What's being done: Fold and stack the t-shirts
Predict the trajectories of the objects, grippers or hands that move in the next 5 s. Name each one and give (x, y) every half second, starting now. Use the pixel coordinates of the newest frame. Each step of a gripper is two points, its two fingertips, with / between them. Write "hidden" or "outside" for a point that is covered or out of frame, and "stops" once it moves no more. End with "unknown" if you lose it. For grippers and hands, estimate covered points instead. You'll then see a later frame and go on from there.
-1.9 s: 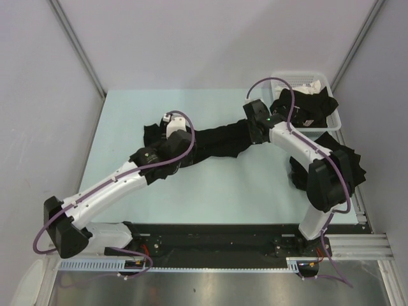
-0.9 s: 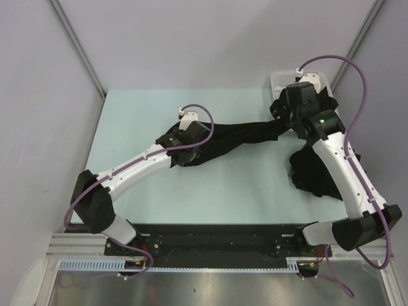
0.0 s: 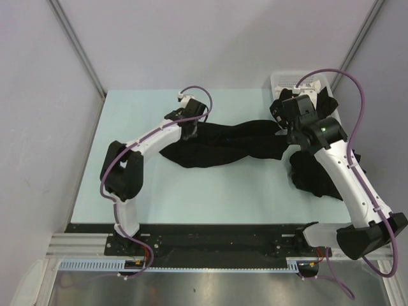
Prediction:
black t-shirt with blue star: (222, 144) (222, 144) (222, 144) (222, 144) (223, 144) (224, 144) (223, 144) (213, 121) (197, 122) (198, 130) (204, 135)
robot's left gripper: (178, 132)/(188, 132) (177, 136)/(187, 136) (180, 128)/(190, 128) (184, 116)/(193, 116) (189, 124)/(196, 125) (193, 129)/(193, 129) (192, 127)/(192, 127) (159, 78)/(159, 78) (114, 92)/(114, 92) (133, 111)/(133, 111) (139, 119)/(147, 117)
robot's right gripper: (299, 136)/(299, 136) (298, 139)/(298, 139) (296, 139)/(296, 139) (293, 140)/(293, 140) (292, 141)/(292, 141) (293, 142)/(293, 142) (292, 140)/(292, 140) (289, 103)/(289, 103) (297, 83)/(297, 83) (294, 109)/(294, 109) (293, 116)/(293, 116)

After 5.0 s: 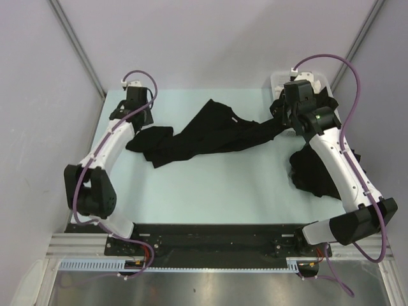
robot's left gripper: (138, 121)/(147, 119) (156, 152)/(164, 151) (162, 165)/(168, 164) (158, 168)/(168, 166) (151, 169)/(165, 164) (152, 166)/(166, 161) (153, 168)/(166, 161) (151, 167)/(161, 161) (153, 164)/(162, 160) (154, 166)/(159, 164) (157, 165)/(157, 165)
robot's right gripper: (293, 116)/(293, 116) (291, 116)/(291, 116) (288, 117)/(288, 117) (286, 120)/(286, 120) (286, 121)/(286, 121) (287, 121)/(287, 121) (285, 123)/(285, 123) (286, 124)/(286, 124) stops

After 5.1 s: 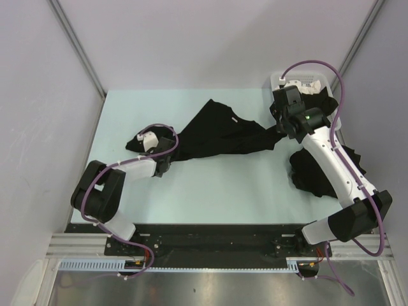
black t-shirt with blue star: (205, 136) (206, 136) (203, 124) (195, 103) (191, 69) (191, 64) (192, 71) (192, 76) (188, 65) (196, 125) (197, 159)
robot's left gripper: (157, 165)/(157, 165) (155, 144)/(155, 144) (150, 90)/(150, 90) (138, 55)/(138, 55) outside (89, 16)/(89, 16) (108, 40)/(108, 40) (110, 19)/(110, 19) (69, 1)/(69, 1) (92, 137)/(92, 137) (109, 185)/(109, 185)
robot's right gripper: (288, 125)/(288, 125) (288, 121)/(288, 121) (280, 86)/(280, 86) (272, 47)/(272, 47) (284, 1)/(284, 1) (315, 2)/(315, 2) (298, 28)/(298, 28) (287, 16)/(287, 16) outside (306, 134)/(306, 134) (301, 170)/(302, 170)

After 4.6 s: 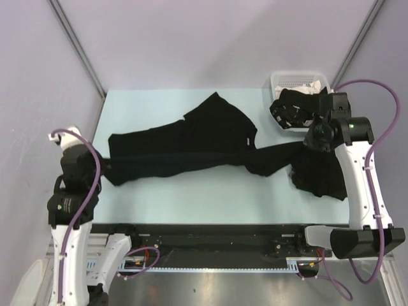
black t-shirt with blue star: (199, 144) (196, 164) (194, 168) stops
robot's left gripper: (95, 157)/(95, 157) (109, 187)/(116, 184) (110, 171)/(118, 166) (121, 164)/(124, 162) (126, 150)/(126, 150) (136, 145)/(136, 145) (141, 139)/(141, 139) (143, 139)/(143, 139) stops
robot's right gripper: (308, 145)/(308, 145) (295, 173)/(301, 175) (289, 168)/(299, 173) (258, 135)/(267, 137) (240, 129)/(240, 129) (231, 128)/(231, 128) (227, 120)/(227, 120) (224, 119)/(224, 119) (227, 119)/(227, 119) (230, 118)/(230, 118) (234, 113)/(234, 113)

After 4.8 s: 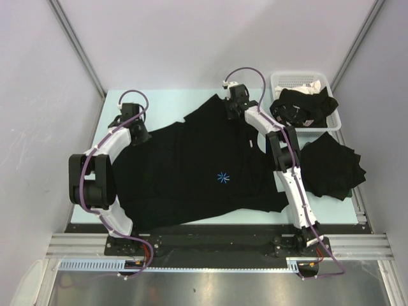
black t-shirt with blue star: (194, 170) (195, 169) (196, 168) (196, 168) (196, 168) (196, 168) (196, 168) (196, 167) (204, 160) (211, 154) (212, 153)
robot's left gripper: (145, 140)/(145, 140) (144, 137)/(144, 137) (146, 139)/(146, 139) (147, 138)/(147, 138) (147, 138)/(147, 138) (148, 138)/(148, 138) (149, 139)/(149, 139) (148, 139)/(149, 139) (147, 138)/(147, 138) (145, 139)/(145, 139) (140, 131)/(141, 131)
robot's right gripper: (231, 114)/(231, 114) (241, 110)/(241, 110) (246, 108)/(246, 108) (243, 105)/(247, 104) (236, 107)/(240, 107) (242, 107)/(246, 106) (242, 111)/(245, 110) (244, 110)/(244, 110) (254, 104)/(254, 104) (265, 102)/(265, 102) (261, 101)/(265, 101)

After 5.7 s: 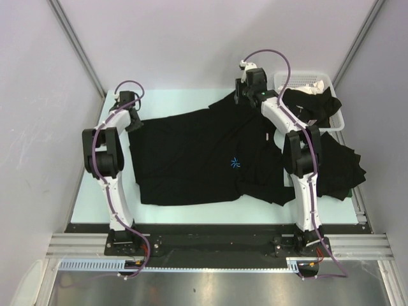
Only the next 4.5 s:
robot's left gripper: (134, 130)/(136, 130) (136, 127)/(138, 126) (136, 126)/(136, 126) (134, 108)/(134, 108) (132, 113)/(132, 113) (130, 118)/(131, 117) (126, 135)/(130, 134) (136, 172)/(140, 170) (131, 181)/(137, 177) (132, 168)/(138, 164)
robot's right gripper: (236, 97)/(241, 97) (233, 86)/(238, 86) (233, 92)/(239, 91) (231, 96)/(237, 95) (234, 97)/(240, 95) (233, 96)/(240, 94) (239, 94)/(247, 92) (250, 107)/(260, 105) (254, 106)/(265, 104) (257, 108)/(268, 106)

